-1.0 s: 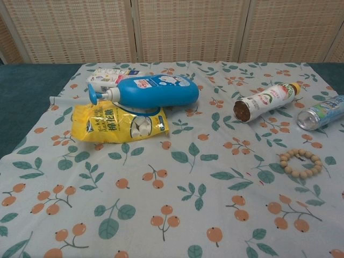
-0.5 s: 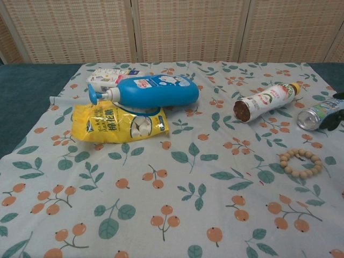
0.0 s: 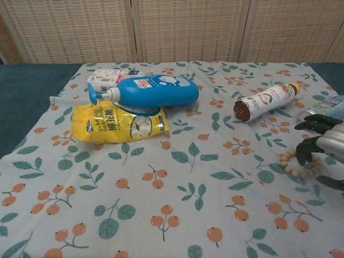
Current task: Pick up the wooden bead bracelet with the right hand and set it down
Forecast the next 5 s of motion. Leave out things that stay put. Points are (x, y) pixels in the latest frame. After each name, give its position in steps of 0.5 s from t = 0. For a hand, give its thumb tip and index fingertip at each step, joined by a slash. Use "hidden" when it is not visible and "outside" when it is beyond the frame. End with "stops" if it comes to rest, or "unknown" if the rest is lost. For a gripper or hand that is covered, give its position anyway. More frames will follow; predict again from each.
wooden bead bracelet: (301, 163) (302, 164) (303, 167) (289, 159) (260, 125) (256, 126) (253, 136) (255, 138) (255, 141) (251, 145) (244, 153)
five-fingered robot hand: (317, 178)/(302, 164) (316, 181)/(302, 168) (307, 178)/(303, 171) (284, 156)/(288, 154) (261, 114)/(265, 111) (272, 107)/(260, 109) (272, 110)/(254, 118) (264, 121)/(257, 122) (264, 128)/(252, 125) (267, 130)/(241, 132) (266, 124)/(236, 142)

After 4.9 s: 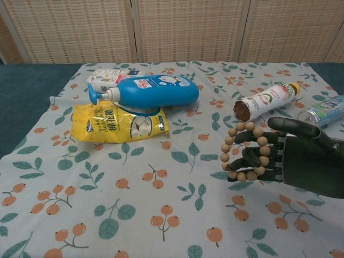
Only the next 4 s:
wooden bead bracelet: (245, 152) (238, 158) (233, 163) (236, 163) (243, 147) (263, 138) (274, 146) stops
five-fingered robot hand: (268, 123)/(235, 140) (259, 130)/(239, 148) (253, 144)/(238, 156) (253, 154)/(233, 155) (258, 145)/(232, 146) (273, 146)/(253, 150) (297, 146)/(261, 140) (318, 151)/(282, 115) (343, 118)/(328, 83)

